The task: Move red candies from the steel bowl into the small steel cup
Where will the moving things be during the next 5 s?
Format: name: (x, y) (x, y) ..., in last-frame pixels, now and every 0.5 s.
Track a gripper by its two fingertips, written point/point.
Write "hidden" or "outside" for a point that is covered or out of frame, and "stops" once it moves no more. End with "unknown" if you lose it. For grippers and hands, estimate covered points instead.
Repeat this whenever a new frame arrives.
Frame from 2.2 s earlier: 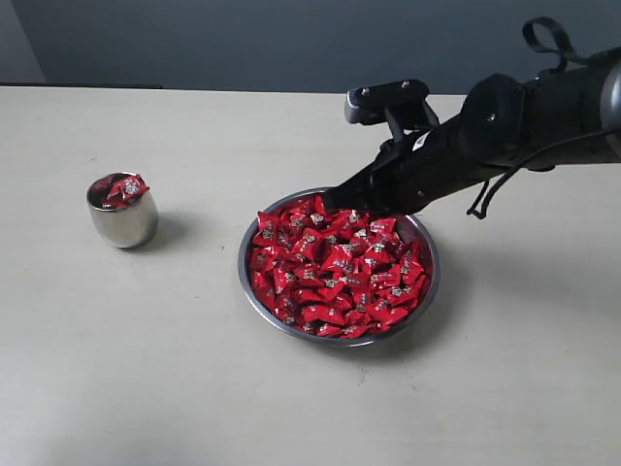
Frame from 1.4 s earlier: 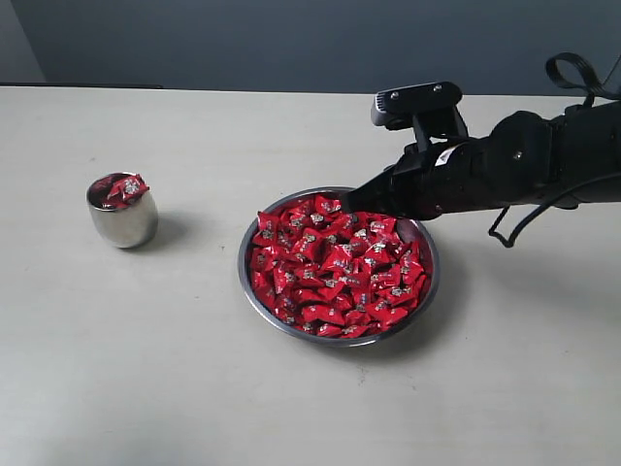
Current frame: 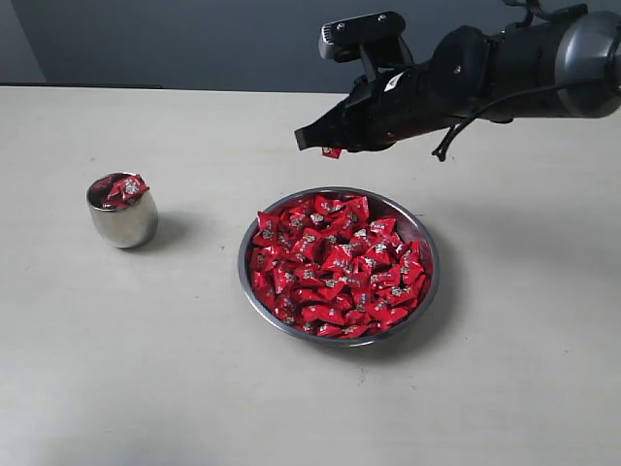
red wrapped candy: (332, 149) (274, 128) (204, 144) (135, 160) (101, 171) (97, 176) (99, 179) (103, 182) (104, 185) (102, 189) (101, 190)
robot's right gripper: (335, 136)/(335, 136) (278, 115)/(278, 115) (208, 108)/(208, 108) (125, 132)/(125, 132) (105, 149)/(105, 149) (91, 159)/(91, 159) (96, 159)/(96, 159) (98, 160)/(98, 160) (86, 168)/(114, 157) (90, 167)/(113, 159) (108, 141)/(108, 140)

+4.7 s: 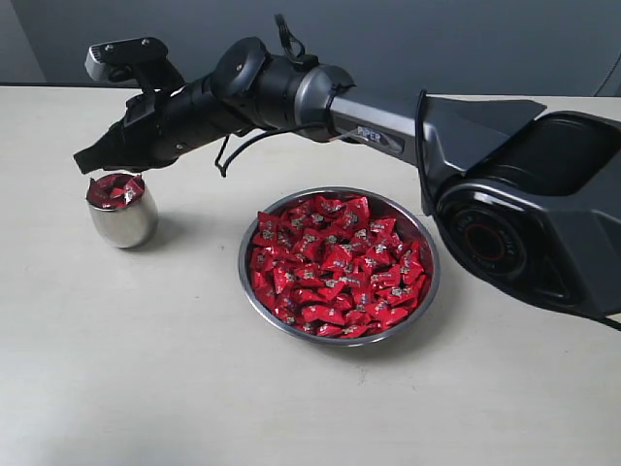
robot's right gripper: (101, 158)/(102, 158) (124, 130)/(124, 130) (245, 139)/(245, 139) (360, 193)/(360, 193) (384, 228)/(384, 228) (331, 213)/(331, 213) (320, 236)/(320, 236) (298, 221)/(324, 215) (303, 229)/(329, 223) (300, 235)/(326, 229) (290, 234)/(316, 230)

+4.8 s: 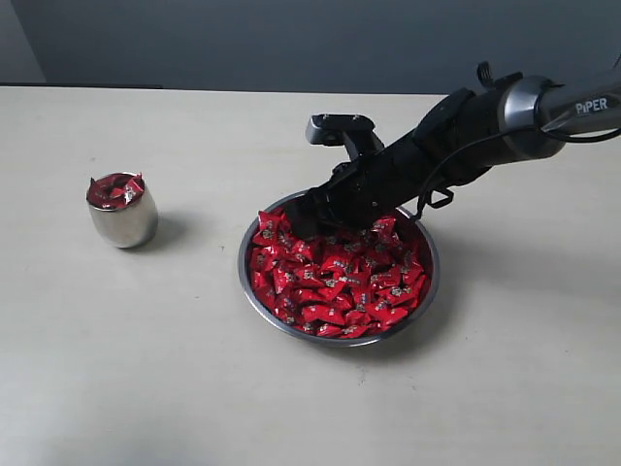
robot's right gripper: (292, 233)/(317, 228) (289, 241)/(314, 236) (290, 248)/(315, 242) (278, 258)/(303, 250) (292, 259)/(305, 254) (328, 242)/(343, 237) (353, 213)/(370, 209) (287, 190)/(302, 187) (196, 148)/(211, 146) (120, 159)/(136, 156) (99, 170)/(115, 166)

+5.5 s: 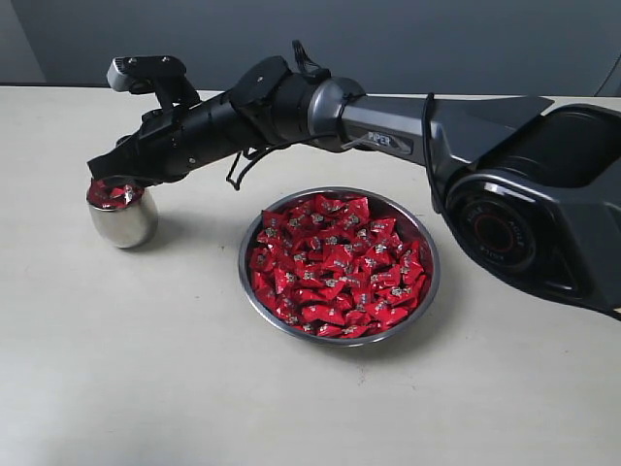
robot's right gripper: (101, 174)/(117, 170) (93, 182)/(109, 177) (87, 179)/(117, 170) (81, 165)/(111, 155) (80, 132)/(110, 119) (111, 112)/(111, 112) (147, 77)/(148, 77) (367, 57)/(367, 57) (469, 45)/(469, 44) (546, 89)/(546, 89) outside

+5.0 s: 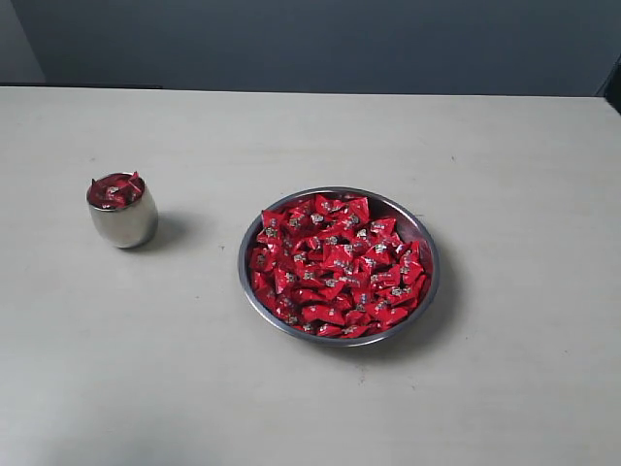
robot's right gripper: (614, 74)/(614, 74) outside outside outside outside outside outside outside outside stops

